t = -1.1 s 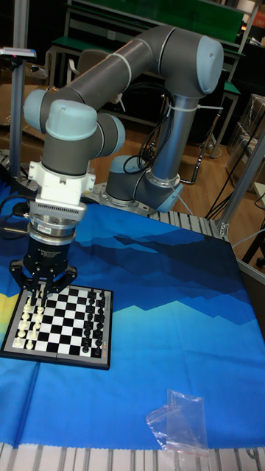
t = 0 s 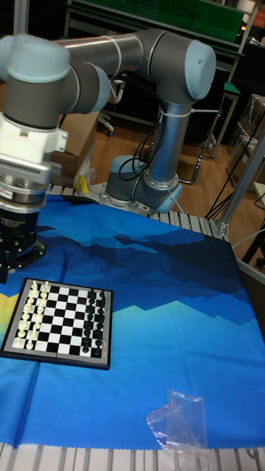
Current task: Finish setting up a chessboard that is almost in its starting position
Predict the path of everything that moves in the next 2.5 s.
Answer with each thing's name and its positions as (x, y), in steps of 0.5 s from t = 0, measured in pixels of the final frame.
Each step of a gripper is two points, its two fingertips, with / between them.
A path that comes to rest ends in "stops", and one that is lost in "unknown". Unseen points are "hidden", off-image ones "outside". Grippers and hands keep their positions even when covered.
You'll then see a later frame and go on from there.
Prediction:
black two-finger gripper: (0, 283)/(4, 283) (20, 282)/(23, 282) (39, 281)/(42, 281) (57, 281)/(60, 281) (82, 280)/(85, 281) (107, 280)/(110, 281)

